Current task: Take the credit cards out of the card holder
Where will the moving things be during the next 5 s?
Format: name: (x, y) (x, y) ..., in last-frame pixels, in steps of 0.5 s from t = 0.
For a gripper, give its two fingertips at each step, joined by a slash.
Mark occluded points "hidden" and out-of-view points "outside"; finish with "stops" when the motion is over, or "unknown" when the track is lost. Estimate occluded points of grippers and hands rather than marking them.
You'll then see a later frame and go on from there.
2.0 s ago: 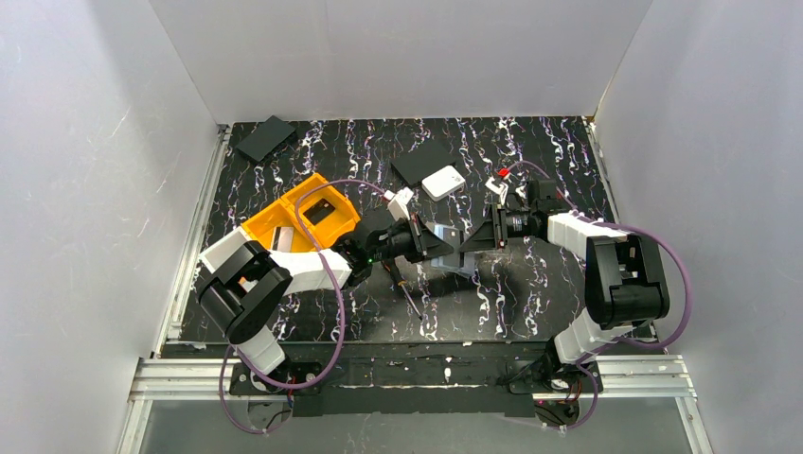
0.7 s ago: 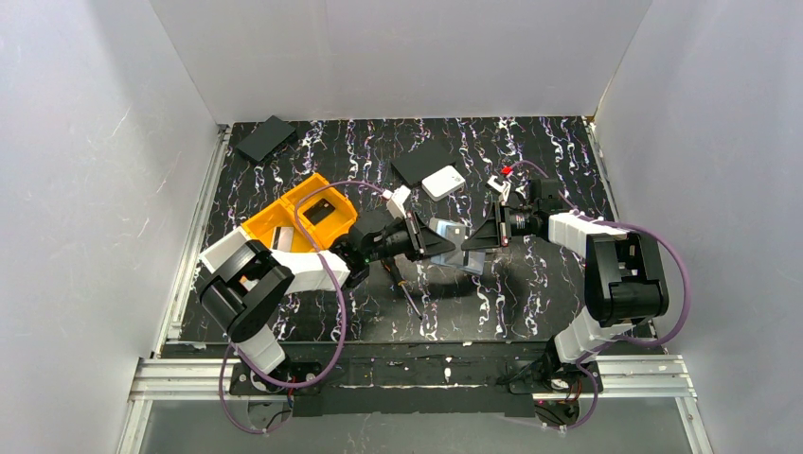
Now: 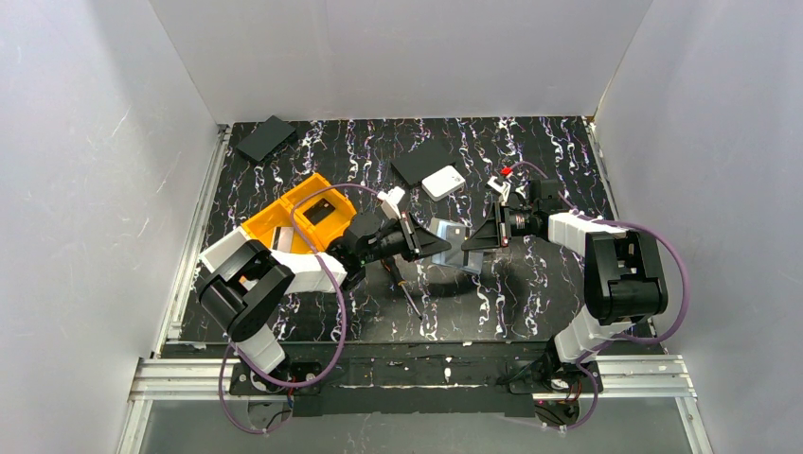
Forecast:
card holder with blue sleeves: (455, 247) (454, 248) (445, 252) (433, 258) stops
black credit card: (467, 251) (466, 251) (466, 249) (467, 248) (468, 247) (464, 255) (460, 268) (458, 284) (454, 284) (450, 275) (446, 266)
silver credit card: (467, 255) (466, 256) (457, 257) (446, 258) stops
robot's left gripper: (449, 245)/(449, 245) (448, 246)/(448, 246) (440, 243)/(440, 243) (426, 254)/(426, 254) (411, 258)/(414, 256) (377, 248)/(402, 248) (401, 264)/(423, 274) (436, 269)/(450, 282) (453, 285)/(453, 285) (434, 279)/(434, 279) (439, 261)/(439, 261)
robot's right gripper: (463, 246)/(463, 246) (462, 247)/(462, 247) (463, 245)/(463, 245) (471, 245)/(471, 245) (472, 248)/(472, 248) (469, 256)/(469, 256) (464, 271)/(464, 271) (460, 287)/(460, 287) (461, 290)/(461, 289) (463, 293)/(457, 275) (455, 281)/(452, 275)

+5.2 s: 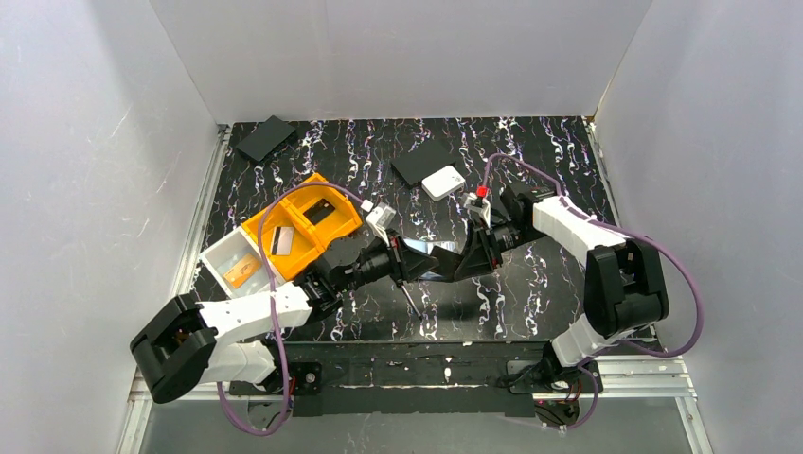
black credit card: (444, 262) (442, 256) (440, 253) (441, 263) (442, 277) stops
robot's left gripper: (438, 260)/(438, 260) (436, 258)/(437, 259) (391, 242)/(416, 256) (418, 249)/(432, 281) (441, 257)/(448, 278) (448, 275)/(448, 275) stops
robot's right gripper: (454, 277)/(452, 273) (454, 264)/(454, 264) (456, 257)/(456, 257) (454, 281)/(454, 281) (456, 283)/(456, 283) stops

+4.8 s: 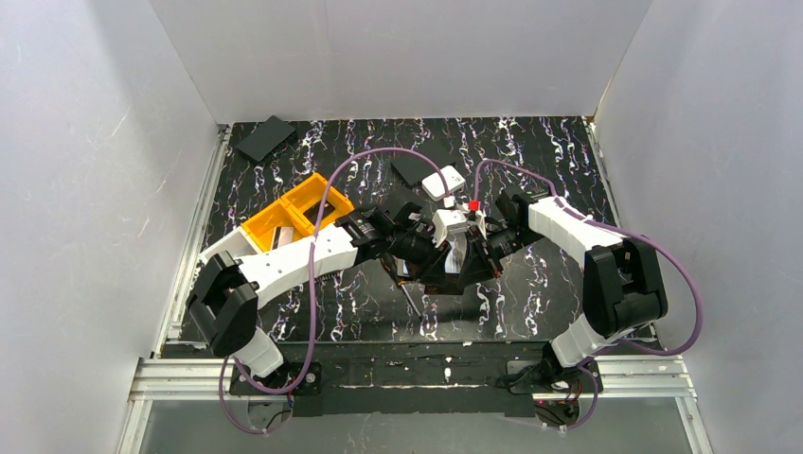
black credit card: (444, 283) (439, 282) (376, 244) (339, 218) (328, 209) stops
robot's left gripper: (446, 280)/(447, 283) (441, 279)/(441, 279) (374, 239)/(374, 239) (335, 210)/(335, 210) (329, 210)/(329, 210) (332, 210)/(332, 210) (330, 211)/(332, 212) (324, 206)/(324, 206) (307, 184)/(321, 189) (325, 226)/(347, 226) (388, 273)/(414, 279)
robot's right gripper: (456, 285)/(456, 285) (458, 292)/(453, 279) (472, 276)/(468, 255) (474, 272)/(472, 251) (476, 273)/(473, 253) (476, 274)/(473, 255) (477, 275)/(473, 256) (477, 276)/(473, 257) (477, 277)/(474, 258) (483, 273)/(484, 247) (478, 265)/(483, 248)

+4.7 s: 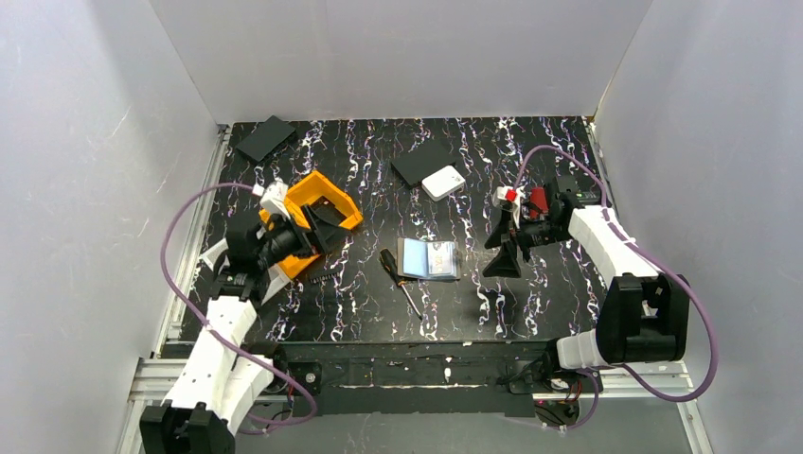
robot's left gripper: (328, 233)/(350, 232) (392, 274)/(419, 280) (415, 264)/(440, 266) (427, 263)/(438, 263) (426, 264)/(438, 264) (428, 263)/(440, 263) (428, 261)/(439, 260) (430, 262)/(437, 260) (441, 266)/(450, 265) (439, 263)/(447, 260) (438, 261)/(446, 258)
robot's right gripper: (483, 273)/(485, 247) (477, 263)/(482, 248) (461, 251)/(462, 250) (452, 255)/(452, 255) (448, 261)/(449, 260) (450, 259)/(453, 258) (454, 257)/(456, 257) (457, 256)/(459, 255) (469, 249)/(472, 248) (458, 249)/(460, 248) (457, 256)/(459, 255)

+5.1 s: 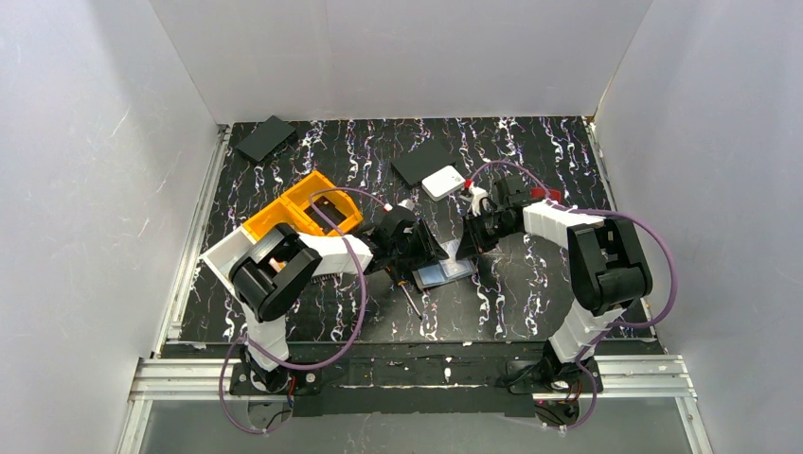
silver credit card: (454, 260) (453, 260) (452, 260) (450, 260) (449, 260) (448, 260) (447, 262) (447, 263) (446, 263) (437, 265) (428, 267)
robot's left gripper: (439, 260)/(446, 257) (438, 261)/(445, 257) (438, 261)/(444, 257) (437, 261)/(443, 258) (436, 260)/(438, 260) (437, 261)/(437, 260) (438, 264)/(438, 264) (438, 265)/(439, 264) (439, 264)/(439, 264) (435, 265)/(435, 265) (426, 268)/(426, 268)

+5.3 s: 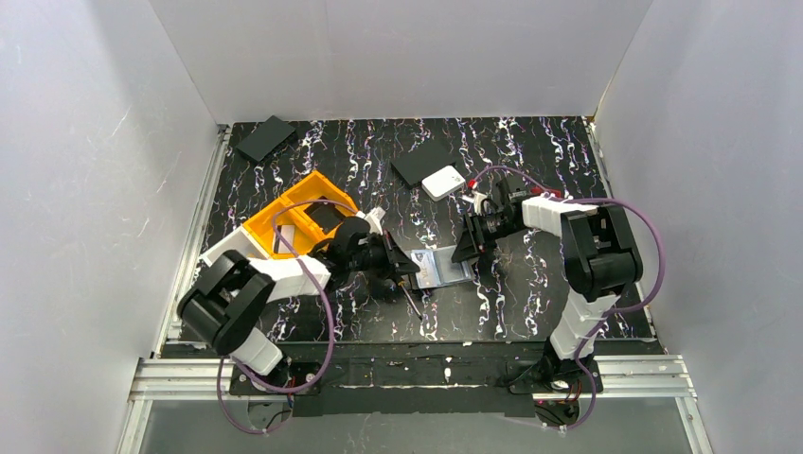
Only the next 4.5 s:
silver credit card: (424, 268) (406, 272) (410, 284) (415, 293) (423, 293) (428, 293) (426, 288) (421, 283) (404, 275) hidden
robot's left gripper: (419, 269)/(419, 269) (401, 270)/(401, 270) (400, 288)/(400, 288) (420, 290)/(420, 290) (428, 289)/(428, 289) (421, 277)/(432, 292) (420, 278)/(429, 290) (423, 281)/(423, 281) (360, 267)/(360, 267) (294, 249)/(294, 249)
robot's right gripper: (453, 259)/(458, 259) (455, 257)/(465, 248) (447, 284)/(446, 259) (445, 297)/(440, 274) (441, 284)/(440, 282) (441, 284)/(441, 284) (435, 278)/(435, 278) (435, 276)/(435, 275) (445, 281)/(444, 258) (446, 278)/(448, 255)

